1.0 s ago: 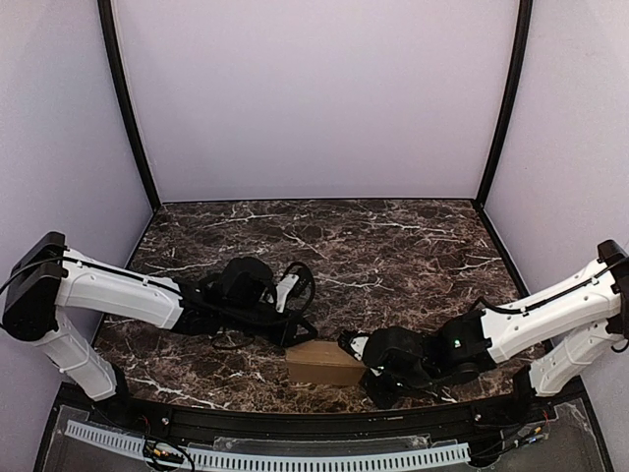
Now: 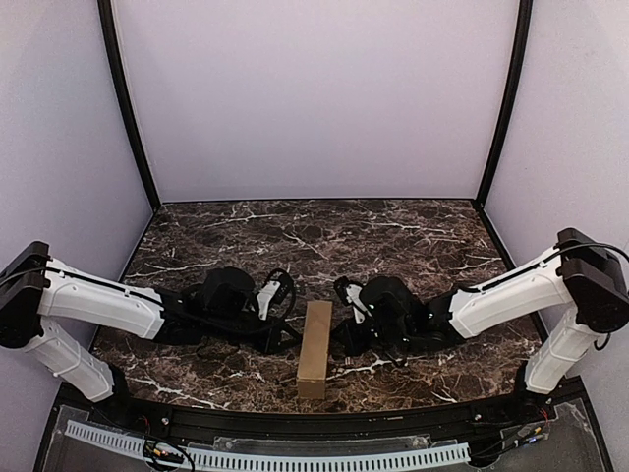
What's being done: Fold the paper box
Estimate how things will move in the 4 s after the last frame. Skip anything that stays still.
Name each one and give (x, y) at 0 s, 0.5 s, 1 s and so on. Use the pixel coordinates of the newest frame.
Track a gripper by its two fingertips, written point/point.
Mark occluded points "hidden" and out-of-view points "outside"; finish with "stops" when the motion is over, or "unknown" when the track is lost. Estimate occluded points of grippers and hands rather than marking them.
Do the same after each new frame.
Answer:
brown cardboard box: (314, 350) (317, 350) (322, 353) (326, 357) stops
robot's left gripper: (300, 340)/(301, 340) (302, 341)/(303, 341) (313, 341)/(314, 341) (317, 339)/(318, 339) (289, 308)/(309, 316) (248, 249)/(287, 263) (189, 220)/(227, 223) (164, 224)/(202, 230) unknown
robot's right gripper: (333, 334)/(333, 334) (326, 352)/(326, 352) (331, 355)/(331, 355) (358, 347)/(359, 347) (357, 319)/(372, 313) (374, 255)/(410, 248) (448, 209)/(480, 218) (457, 226)/(490, 232) unknown

